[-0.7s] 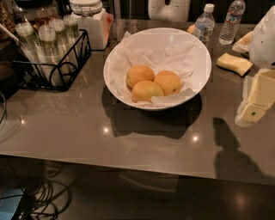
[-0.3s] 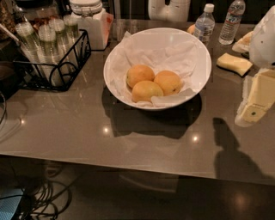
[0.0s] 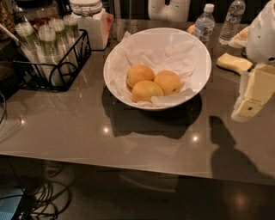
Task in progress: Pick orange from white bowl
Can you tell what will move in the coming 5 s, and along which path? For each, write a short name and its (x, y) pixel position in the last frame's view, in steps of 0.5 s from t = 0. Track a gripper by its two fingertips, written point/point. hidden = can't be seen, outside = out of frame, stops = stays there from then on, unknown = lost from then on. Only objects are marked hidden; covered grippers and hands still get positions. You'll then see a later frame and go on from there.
robot gripper: (238, 119)/(231, 43) (216, 96)/(205, 30) (202, 86)/(193, 28) (193, 84)/(189, 32) (190, 81)/(187, 41) (179, 84)/(177, 43) (173, 88)/(168, 48) (169, 93)/(160, 53) (165, 97)/(152, 59) (171, 96)/(155, 60) (174, 97)/(156, 64)

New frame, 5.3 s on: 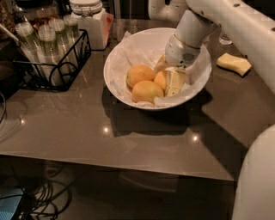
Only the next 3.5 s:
orange: (167, 82) (167, 82) (168, 81) (176, 70) (185, 62) (189, 81) (199, 95) (206, 102)
robot gripper: (171, 97)/(156, 70) (170, 96)/(159, 73) (171, 96)/(161, 73) (176, 85)/(171, 59) (182, 79)/(180, 51) (182, 98)/(184, 70) (190, 112)/(192, 83) (196, 119)/(199, 90)

